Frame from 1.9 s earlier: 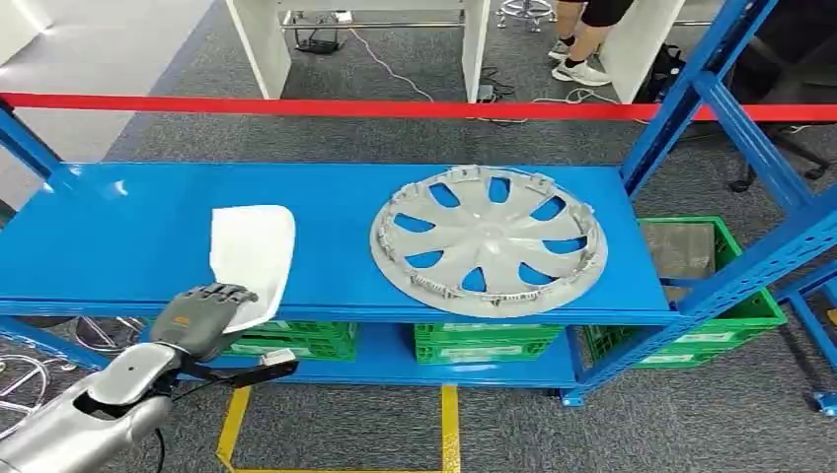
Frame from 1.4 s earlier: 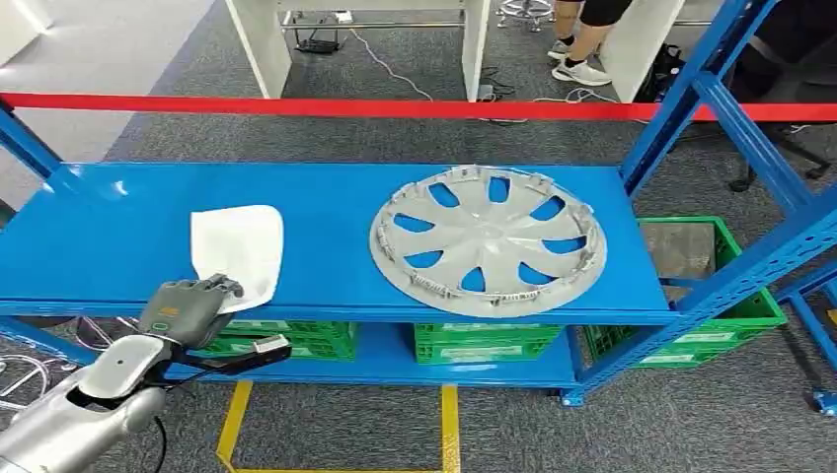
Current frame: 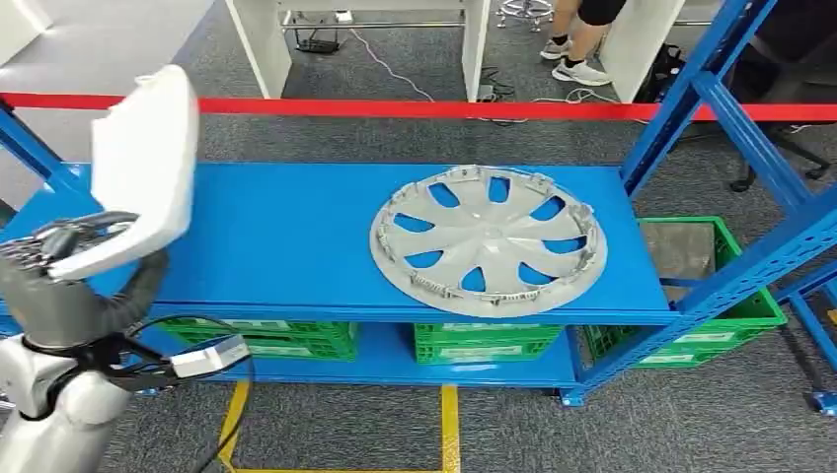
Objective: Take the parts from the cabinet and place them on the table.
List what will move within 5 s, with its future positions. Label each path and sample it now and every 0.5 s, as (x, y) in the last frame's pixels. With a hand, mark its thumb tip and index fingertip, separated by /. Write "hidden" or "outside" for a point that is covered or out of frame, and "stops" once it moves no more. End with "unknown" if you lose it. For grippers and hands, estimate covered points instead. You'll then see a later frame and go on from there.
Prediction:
white curved plastic cover: (137, 174) (86, 179) (44, 186) (16, 193) (11, 207) (3, 216) (3, 214) (5, 203) (7, 204) (5, 212) (3, 220)
left robot hand: (160, 253)/(136, 218) (114, 242)/(80, 219) (75, 239)/(34, 224) (46, 247)/(5, 235) (35, 255)/(3, 242) (14, 259)/(0, 246) (10, 255)/(0, 243) (17, 246)/(0, 235) (24, 251)/(0, 238) (15, 257)/(0, 244) (6, 263)/(0, 250)

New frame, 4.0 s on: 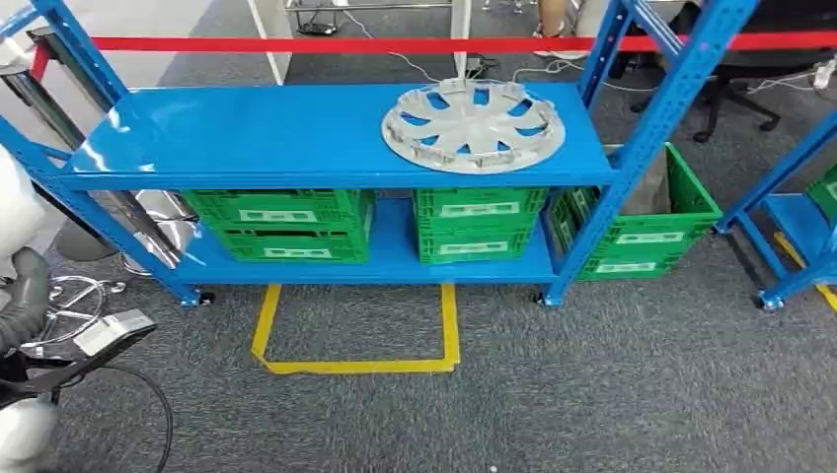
white curved plastic cover: (7, 204) (5, 212) (3, 220) (3, 224) (3, 225) (5, 222) (6, 217) (10, 216) (7, 212) (8, 215) (5, 223)
left robot hand: (24, 251)/(0, 238) (15, 257)/(0, 244) (6, 263)/(0, 250) (3, 265)/(0, 252) (3, 266)/(0, 252) (7, 266)/(0, 251) (13, 265)/(0, 249) (23, 263)/(0, 247) (14, 265)/(0, 247) (15, 269)/(0, 251) (6, 276)/(0, 258)

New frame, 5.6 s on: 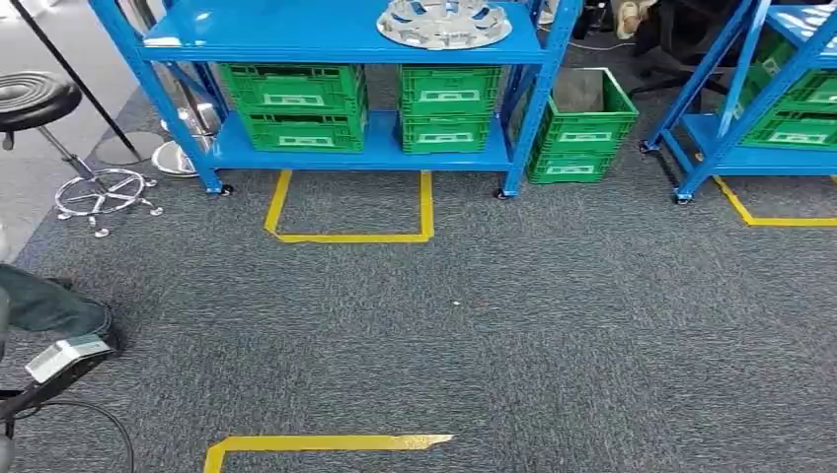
white curved plastic cover: (1, 242) hidden hidden hidden hidden hidden hidden (5, 211) (6, 214) (6, 218) (8, 229)
small handheld controller: hidden hidden hidden hidden hidden hidden hidden (187, 131) (265, 120) (343, 109) (362, 100)
left robot hand: (0, 293)/(0, 272) outside outside outside outside outside outside (12, 256)/(0, 243) (13, 260)/(0, 247) (14, 264)/(0, 251) (21, 276)/(0, 262)
human hand: outside outside outside outside outside outside outside (196, 135)/(183, 139) (274, 123)/(260, 127) (352, 111)/(338, 116) (371, 100)/(355, 106)

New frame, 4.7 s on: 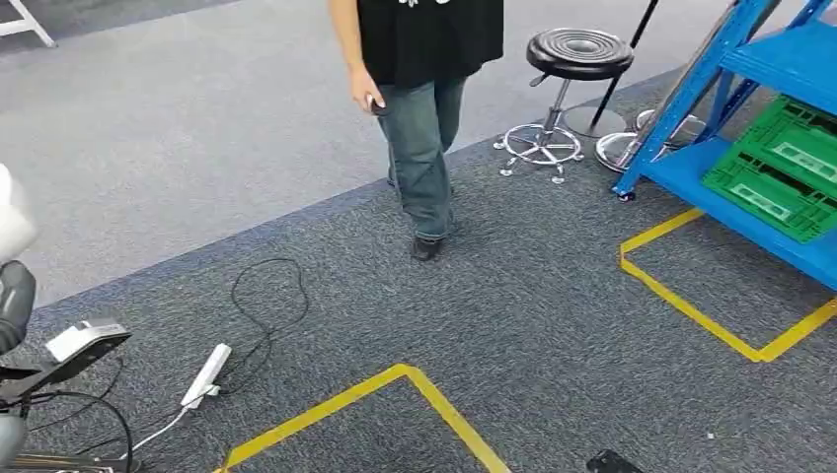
white curved plastic cover: (7, 220) (9, 235) (14, 223) (43, 225) (39, 249) (54, 246) (74, 247) (90, 246) (112, 238) (134, 227) (134, 219)
small handheld controller: (374, 105) (354, 97) (309, 72) (327, 102) (362, 124) (396, 127) (430, 123) (464, 115) (458, 112) (426, 115) (391, 119)
left robot hand: (14, 265)/(0, 252) (25, 284)/(0, 269) (33, 264)/(0, 255) (71, 263)/(22, 253) (62, 286)/(15, 277) (77, 283)/(28, 276) (96, 286)/(45, 279) (111, 285)/(59, 277) (130, 278)/(77, 268) (148, 268)/(95, 257) (151, 257)/(102, 249)
right robot hand: outside outside outside outside outside outside (592, 442)/(587, 460) (599, 407)/(594, 432) (556, 394)/(566, 419) (504, 406)/(529, 425) (550, 429)/(556, 448)
human hand: (383, 106)/(369, 111) (362, 97)/(347, 102) (314, 74)/(298, 71) (333, 102)/(318, 101) (371, 119)/(354, 126) (405, 122)/(388, 133) (439, 117)/(422, 132) (473, 107)/(462, 126) (471, 104)/(461, 122) (442, 108)/(429, 123) (402, 122)/(387, 128)

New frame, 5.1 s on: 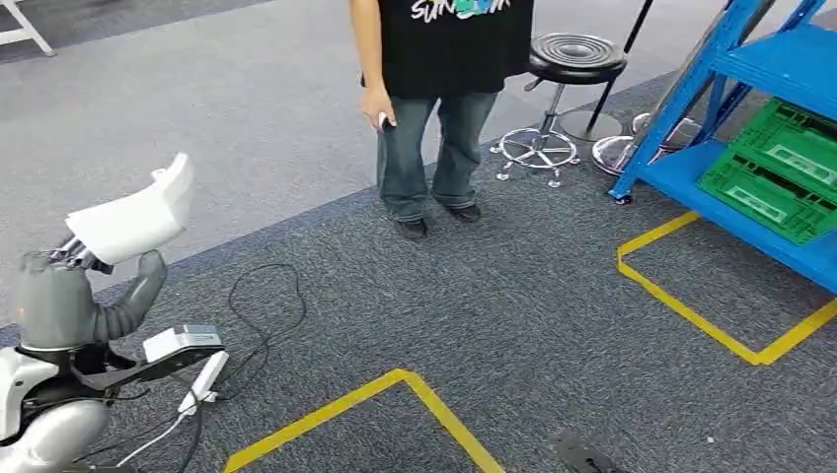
white curved plastic cover: (135, 217) (120, 209) (98, 205) (107, 201) (116, 210) (116, 206) (98, 206) (117, 202) (120, 205) (111, 210) (103, 214)
small handheld controller: (385, 120) (377, 110) (383, 112) (385, 116) (383, 116) (383, 111) (381, 111) (377, 108) stops
left robot hand: (152, 255)/(103, 247) (139, 247)/(90, 239) (122, 242)/(71, 235) (129, 239)/(80, 231) (137, 246)/(88, 239) (139, 240)/(89, 234) (122, 243)/(71, 236) (139, 237)/(89, 232) (142, 240)/(93, 234) (135, 245)/(85, 239) (128, 250)/(77, 243)
human hand: (394, 124)/(379, 129) (387, 112)/(371, 116) (392, 112)/(378, 120) (391, 116)/(378, 122) (390, 116)/(377, 122) (394, 114)/(378, 119) (391, 112)/(375, 119) (387, 111)/(372, 117) (382, 113)/(370, 116) stops

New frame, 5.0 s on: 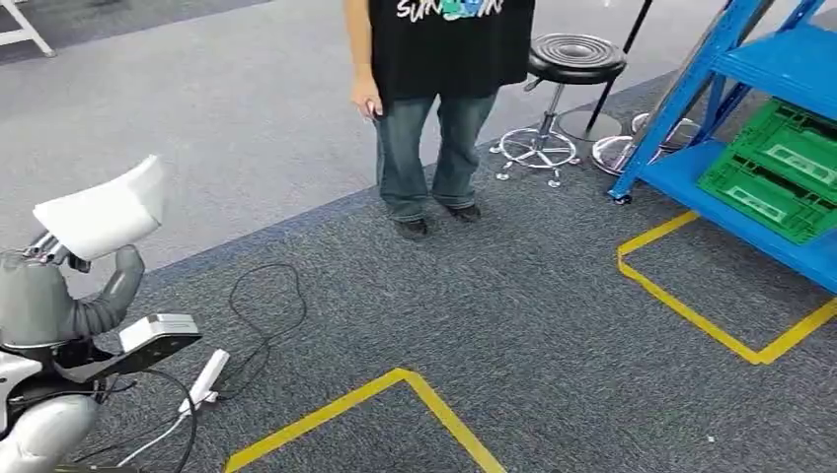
white curved plastic cover: (103, 214) (102, 213) (105, 209) (102, 211) (105, 211) (104, 211) (105, 210) (106, 208) (108, 200) stops
small handheld controller: (371, 108) (388, 107) (454, 107) (533, 116) (610, 130) (687, 151) (773, 177) (813, 191) hidden hidden hidden
left robot hand: (128, 250)/(77, 243) (125, 249)/(76, 243) (128, 244)/(80, 239) (126, 247)/(77, 241) (130, 247)/(80, 241) (128, 247)/(79, 241) (128, 246)/(79, 241) (129, 246)/(80, 239) (130, 238)/(80, 231) (123, 237)/(73, 231) (129, 233)/(79, 227)
human hand: (381, 112)/(368, 116) (397, 111)/(383, 115) (461, 112)/(448, 115) (540, 122)/(525, 123) (615, 137)/(601, 137) (693, 158)/(677, 158) (779, 185)/(762, 185) (819, 199)/(802, 197) outside outside outside

